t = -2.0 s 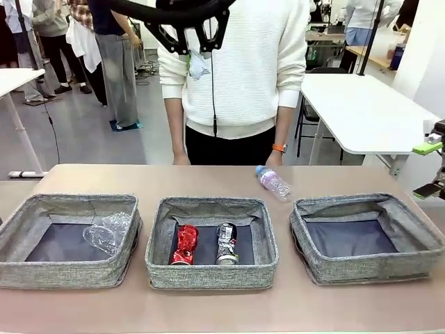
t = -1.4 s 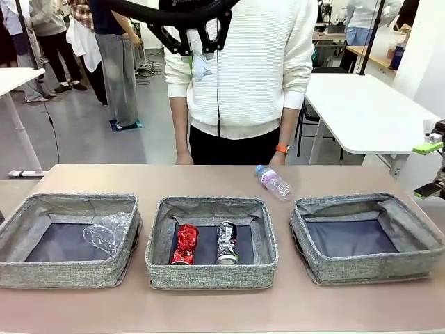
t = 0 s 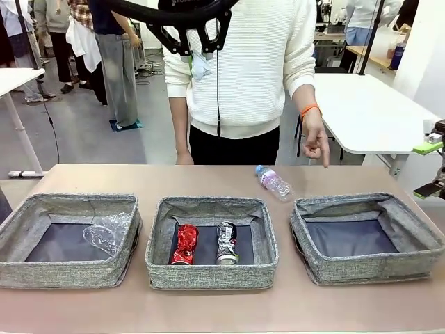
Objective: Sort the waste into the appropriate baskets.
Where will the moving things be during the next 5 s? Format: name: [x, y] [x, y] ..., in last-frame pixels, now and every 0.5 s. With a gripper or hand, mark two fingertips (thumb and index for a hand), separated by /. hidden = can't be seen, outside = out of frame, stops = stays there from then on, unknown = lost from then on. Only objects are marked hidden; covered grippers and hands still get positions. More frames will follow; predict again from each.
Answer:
crumpled white paper: [200, 66] [200, 66] [254, 113] [333, 207] [347, 184] [344, 192] [341, 218] [338, 244] stops
hand on the left: [192, 171]/[186, 180] [189, 171]/[183, 180] [188, 171]/[182, 180] [190, 171]/[183, 180] [189, 171]/[183, 180] [187, 171]/[181, 180] [184, 170]/[178, 179] [180, 169]/[175, 179] stops
hand on the right: [308, 150]/[326, 167] [306, 150]/[330, 173] [306, 150]/[330, 173] [306, 150]/[329, 173] [305, 150]/[328, 173] [303, 149]/[325, 171] [297, 145]/[310, 162] [291, 142]/[295, 153] [261, 166]/[266, 175] [259, 168]/[264, 178] [260, 170]/[264, 179]
robot's left gripper: [204, 74]/[197, 75] [204, 74]/[197, 75] [261, 119]/[254, 120] [344, 214]/[338, 214] [357, 188]/[349, 186] [363, 189]/[341, 186] [371, 186]/[332, 180] [330, 148]/[291, 147] [194, 83]/[156, 105] [188, 82]/[150, 105] [181, 79]/[146, 105]
robot's right gripper: [418, 194]/[416, 152] [418, 194]/[416, 152] outside outside outside outside outside outside [359, 185]/[351, 149] [372, 159]/[371, 114] [369, 161]/[367, 115]

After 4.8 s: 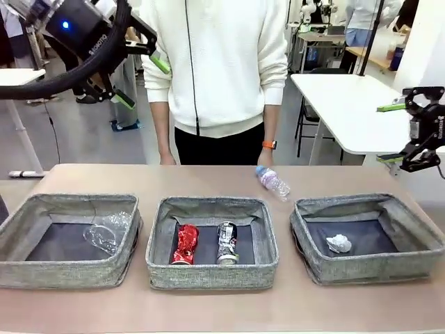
hand on the left: [175, 170]/[169, 179] [182, 170]/[176, 179] [188, 170]/[183, 180] [191, 170]/[185, 180] [192, 170]/[186, 180] [192, 170]/[186, 180] [191, 170]/[185, 180] [189, 170]/[184, 180] stops
hand on the right: [258, 170]/[263, 179] [262, 170]/[267, 179] [266, 170]/[271, 179] [268, 170]/[273, 180] [268, 170]/[273, 180] [267, 159]/[267, 167] [264, 141]/[261, 151] [257, 127]/[266, 151] stops
robot's left gripper: [188, 82]/[150, 105] [167, 76]/[135, 106] [131, 96]/[102, 123] [45, 113]/[42, 153] [62, 108]/[54, 146] stops
robot's right gripper: [378, 157]/[377, 111] [369, 161]/[366, 116] [369, 161]/[367, 116] [369, 161]/[367, 116] [369, 161]/[367, 116] [369, 161]/[367, 116] [369, 161]/[367, 116] [369, 161]/[367, 116] [346, 165]/[333, 128] [298, 170]/[272, 153] [304, 163]/[277, 164]

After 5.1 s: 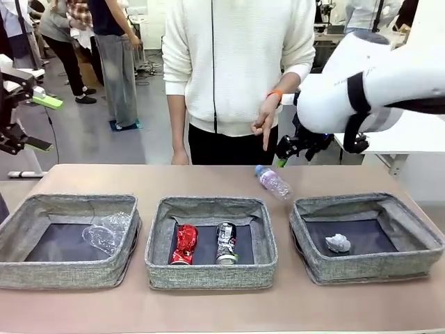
plastic bottle with blue cap: [274, 183] [273, 183] [270, 182] [273, 181] [273, 181] [273, 180] [274, 179] [279, 175] [284, 171] [256, 149] [207, 116]
hand on the left: [187, 170]/[181, 180] [188, 170]/[182, 180] [188, 170]/[182, 180] [188, 170]/[182, 180] [187, 170]/[182, 180] [187, 170]/[182, 180] [185, 170]/[179, 179] [179, 170]/[173, 179] [173, 170]/[168, 179] stops
hand on the right: [254, 127]/[265, 151] [255, 127]/[265, 151] [255, 127]/[265, 151] [255, 127]/[265, 151] [255, 127]/[265, 151] [255, 127]/[264, 151] [255, 133]/[265, 154] [258, 146]/[265, 163] [260, 160]/[266, 171] [260, 166]/[265, 175] [256, 167]/[262, 176]
robot's right gripper: [307, 159]/[281, 163] [300, 170]/[277, 175] [286, 178]/[263, 178] [281, 186]/[258, 186] [271, 187]/[266, 187] [272, 186]/[265, 186] [276, 188]/[270, 188] [285, 168]/[279, 164] [291, 174]/[284, 170] [240, 165]/[231, 160] [193, 122]/[182, 118]

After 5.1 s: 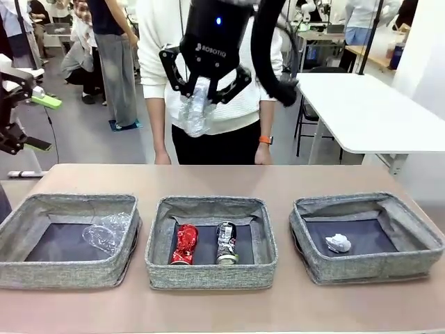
plastic bottle with blue cap: [197, 109] [211, 103] [205, 74] [210, 69] [211, 68] [211, 68] [211, 68] [211, 68] [186, 106] [127, 179] [86, 199]
hand on the left: [170, 170]/[165, 179] [172, 170]/[167, 179] [174, 170]/[168, 179] [173, 170]/[167, 179] [174, 167]/[169, 175] [180, 159]/[175, 166] [159, 147]/[149, 157] [134, 151]/[117, 168] [126, 154]/[106, 175] [126, 155]/[106, 176] [124, 151]/[104, 172]
hand on the right: [256, 167]/[261, 176] [254, 169]/[260, 178] [256, 169]/[261, 178] [254, 170]/[259, 179] [253, 171]/[258, 180] [251, 171]/[256, 180] stops
robot's left gripper: [59, 109]/[51, 147] [59, 109]/[51, 147] [59, 109]/[51, 147] [59, 109]/[51, 147] [59, 109]/[51, 147] [59, 109]/[51, 147] [59, 109]/[51, 147] [59, 109]/[51, 147] [58, 112]/[49, 149] outside outside
robot's right gripper: [200, 118]/[188, 115] [213, 109]/[201, 107] [210, 82]/[197, 79] [216, 78]/[203, 75] [216, 78]/[202, 75] [215, 78]/[202, 75] [215, 78]/[202, 75] [215, 78]/[202, 75] [210, 89]/[197, 87] [109, 208]/[99, 210] [99, 209]/[89, 213]

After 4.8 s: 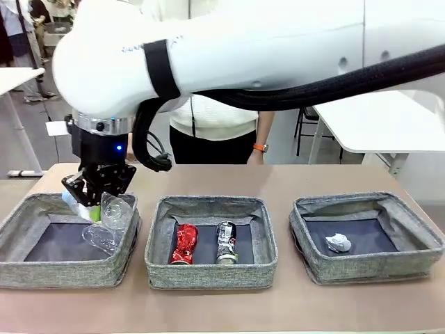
plastic bottle with blue cap: [98, 209] [69, 184] [71, 187] [74, 228] [76, 252] stops
clear plastic cup: [108, 232] [108, 232] [108, 232] [107, 226] [106, 223] stops
hand on the left: [124, 153]/[104, 174] [124, 147]/[104, 168] [126, 147]/[106, 168] [128, 147]/[109, 168] [144, 150]/[130, 167] [174, 160]/[171, 169] [178, 169]/[172, 178] [177, 169]/[171, 178] [178, 170]/[173, 179] [182, 170]/[176, 179] [187, 170]/[181, 179]
hand on the right: [248, 171]/[252, 180] [249, 171]/[254, 180] [250, 171]/[254, 180] [250, 171]/[254, 180] [251, 171]/[255, 180] [253, 171]/[258, 180] [257, 170]/[262, 179] [258, 170]/[262, 179] [258, 171]/[263, 180] [262, 171]/[266, 181] [265, 172]/[270, 181]
robot's left gripper: outside outside outside outside outside outside outside [35, 154]/[13, 183] [29, 125]/[32, 164] [14, 110]/[24, 153] [18, 112]/[27, 155]
robot's right gripper: [104, 215]/[94, 218] [74, 190]/[65, 194] [87, 185]/[56, 199] [88, 186]/[61, 199] [95, 183]/[61, 197] [169, 151]/[142, 133] [243, 157]/[227, 133] [286, 123]/[283, 88] [409, 149]/[418, 107] [407, 168]/[411, 128] [410, 167]/[415, 127]

